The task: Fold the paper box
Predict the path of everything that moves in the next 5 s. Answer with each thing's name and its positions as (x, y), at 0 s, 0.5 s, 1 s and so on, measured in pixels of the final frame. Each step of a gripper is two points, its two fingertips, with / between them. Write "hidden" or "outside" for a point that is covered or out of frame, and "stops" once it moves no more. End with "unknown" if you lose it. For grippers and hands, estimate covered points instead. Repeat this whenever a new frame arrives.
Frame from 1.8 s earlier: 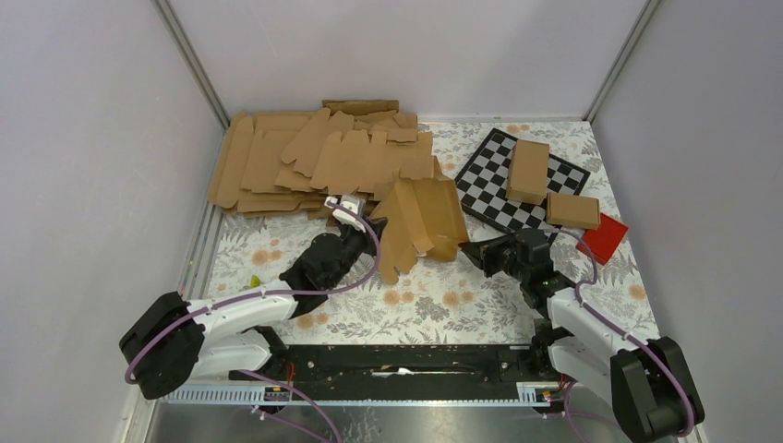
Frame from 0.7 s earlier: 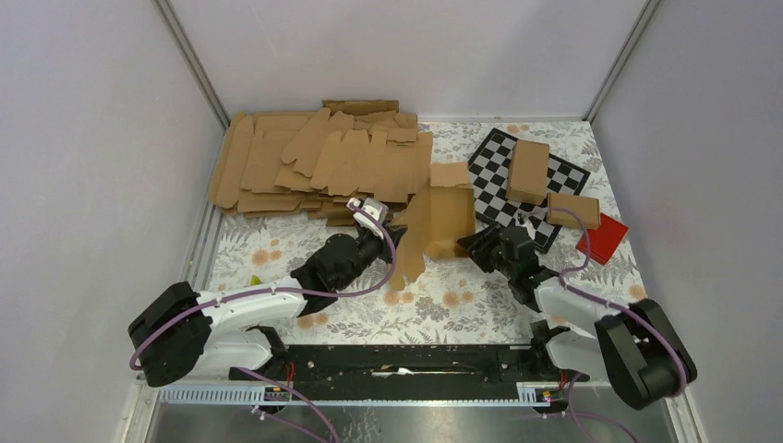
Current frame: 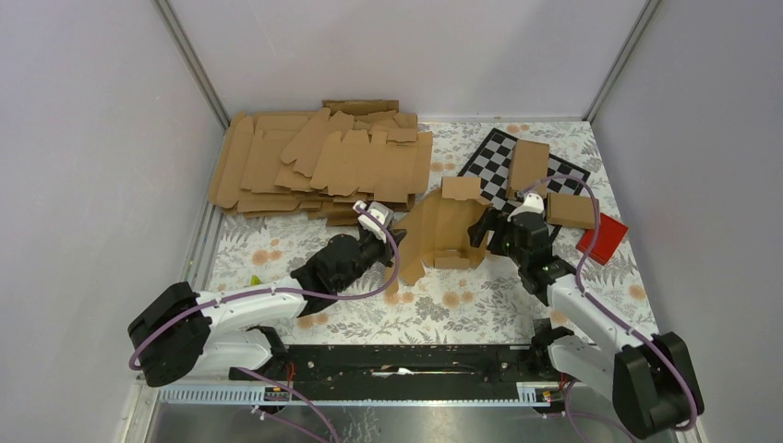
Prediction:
robot's left gripper: (405, 230)/(406, 230) (407, 230)/(407, 230) (411, 231)/(411, 231) (411, 231)/(411, 231) (411, 231)/(411, 232) (411, 232)/(411, 232) (411, 232)/(411, 232) (411, 232)/(411, 232) (415, 233)/(415, 233) (422, 236)/(422, 236) (423, 236)/(424, 236)
robot's right gripper: (469, 229)/(497, 234) (452, 241)/(471, 243) (445, 252)/(468, 251) (444, 258)/(469, 257) (450, 257)/(473, 260) (441, 266)/(469, 264) (439, 270)/(467, 265) (440, 260)/(469, 253) (440, 266)/(468, 257) (448, 255)/(470, 251) (453, 251)/(474, 251)

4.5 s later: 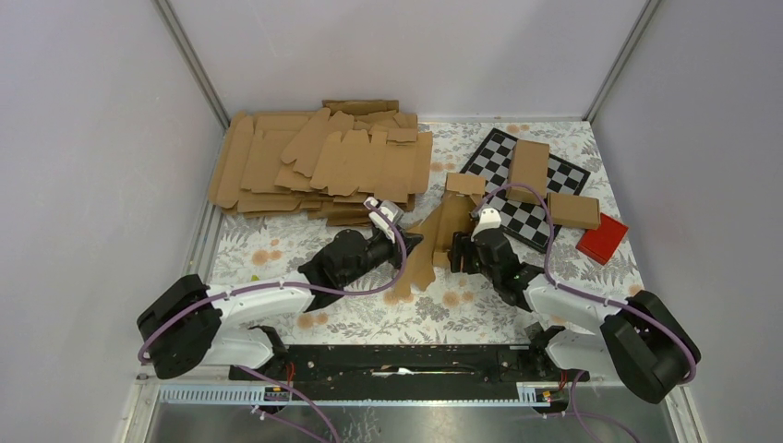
brown cardboard box: (443, 233) (443, 233) (444, 233) (445, 234) (445, 235) (436, 236) (413, 263) (400, 284) stops
robot's left gripper: (423, 236)/(423, 236) (423, 236)/(424, 236) (423, 236)/(424, 236) (420, 234)/(420, 235) (418, 235)/(418, 235) (419, 222)/(419, 222) (400, 238)/(400, 239) (389, 258)/(389, 258) (394, 255)/(394, 255) stops
robot's right gripper: (449, 254)/(470, 251) (453, 252)/(474, 253) (452, 245)/(477, 248) (457, 239)/(483, 243) (460, 248)/(491, 250) (465, 232)/(498, 233) (451, 218)/(485, 216) (445, 231)/(469, 237) (435, 241)/(447, 253) (436, 241)/(444, 250) (426, 251)/(438, 254)

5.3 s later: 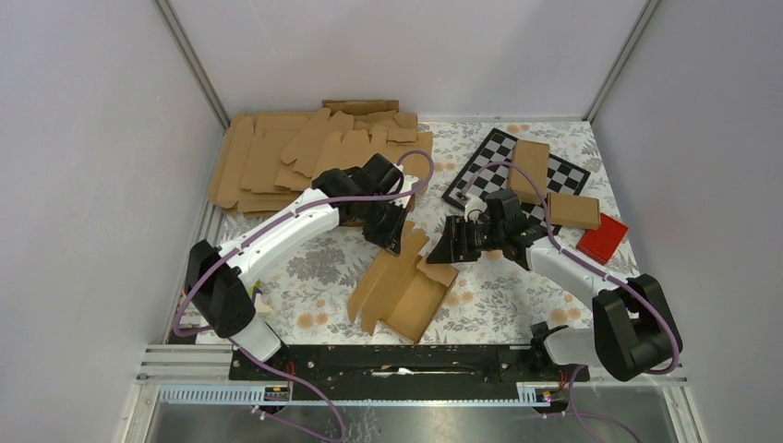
brown cardboard box: (403, 286) (403, 286) (406, 286) (410, 286) (413, 286) (410, 283) (402, 270) (398, 270) (397, 270) (397, 270) (405, 271)
robot's left gripper: (398, 252)/(398, 252) (400, 253)/(400, 253) (403, 252)/(403, 252) (411, 253)/(411, 253) (415, 253)/(415, 254) (408, 247)/(413, 247) (387, 239)/(404, 239) (383, 246)/(399, 247) (383, 248)/(400, 248) (390, 253)/(405, 253) (405, 259)/(415, 259)
robot's right gripper: (427, 260)/(440, 259) (428, 271)/(439, 267) (430, 274)/(444, 268) (437, 273)/(449, 268) (446, 272)/(450, 270) (449, 272)/(452, 271) (448, 269)/(449, 268) (434, 270)/(445, 264) (429, 268)/(453, 259) (441, 275)/(464, 279) (444, 278)/(457, 283)

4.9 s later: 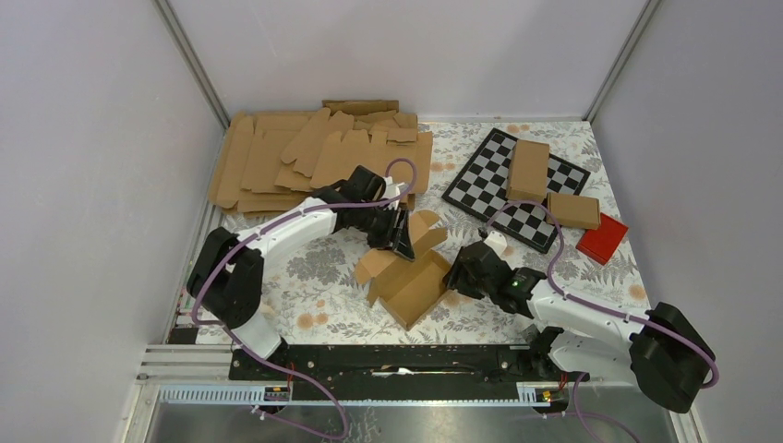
brown cardboard box: (405, 270) (406, 272) (410, 273) (417, 278) (421, 279) (423, 279) (424, 277) (424, 272) (425, 267) stops
robot's left gripper: (404, 258)/(414, 258) (411, 261)/(418, 261) (417, 265)/(423, 265) (416, 264)/(429, 266) (398, 246)/(422, 252) (388, 248)/(404, 254) (404, 264)/(412, 267) (412, 245)/(413, 245) (412, 240)/(412, 240) (413, 222)/(418, 237) (380, 207)/(402, 229)
robot's right gripper: (444, 278)/(457, 283) (445, 277)/(457, 281) (446, 275)/(456, 278) (439, 267)/(459, 273) (436, 261)/(463, 258) (427, 244)/(454, 231) (438, 244)/(465, 232) (448, 249)/(476, 239) (450, 265)/(476, 255) (452, 267)/(479, 258) (451, 245)/(484, 238)

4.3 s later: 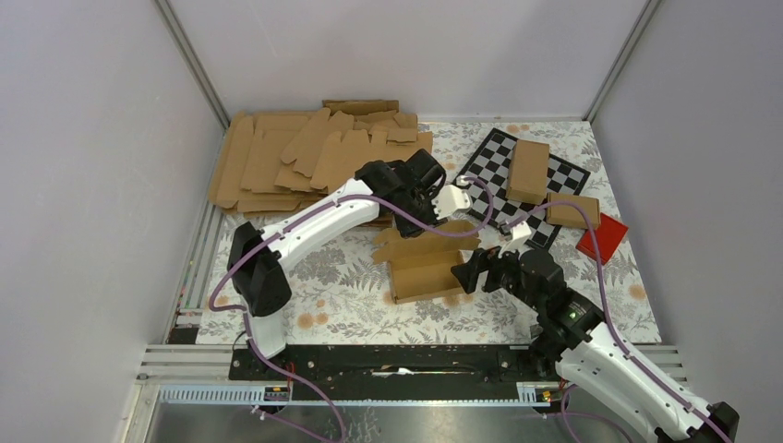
robot's left gripper: (415, 227)/(417, 235) (401, 213)/(414, 235) (367, 240)/(388, 255) (375, 250)/(392, 257) (378, 255)/(385, 257) (383, 251)/(386, 252) (390, 247)/(390, 247) (390, 246)/(390, 246) (389, 250)/(389, 251) (393, 252)/(394, 252) (399, 259)/(399, 259)
robot's right gripper: (452, 268)/(477, 259) (454, 256)/(485, 248) (449, 240)/(480, 233) (452, 244)/(471, 239) (456, 244)/(463, 242) (453, 245)/(457, 245) (457, 245)/(461, 245) (456, 247)/(459, 246) (450, 252)/(474, 248) (444, 251)/(472, 238) (432, 258)/(449, 247)

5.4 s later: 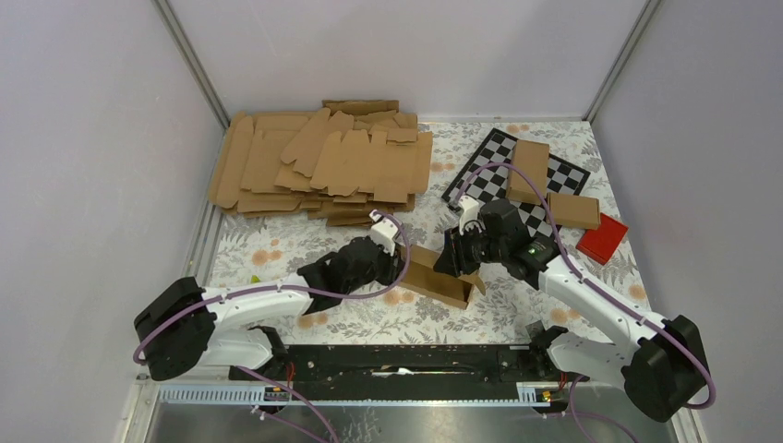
brown cardboard box: (438, 277) (439, 275) (439, 273) (439, 275) (440, 275) (440, 274) (440, 274) (438, 275) (437, 274) (449, 238) (457, 233)
robot's left gripper: (401, 260)/(406, 263) (381, 257)/(402, 269) (372, 251)/(394, 257) (375, 254)/(395, 259) (380, 268)/(397, 272) (383, 271)/(398, 275) (384, 268)/(398, 272) (376, 269)/(389, 272) (373, 268)/(386, 270) (371, 275)/(384, 276) (401, 263)/(406, 264)
robot's right gripper: (434, 268)/(440, 264) (432, 272)/(440, 268) (426, 285)/(445, 276) (427, 284)/(450, 273) (434, 270)/(461, 255) (430, 265)/(457, 250) (427, 262)/(455, 251) (445, 248)/(470, 245) (457, 257)/(467, 256) (465, 248)/(468, 249) (466, 260)/(466, 260)

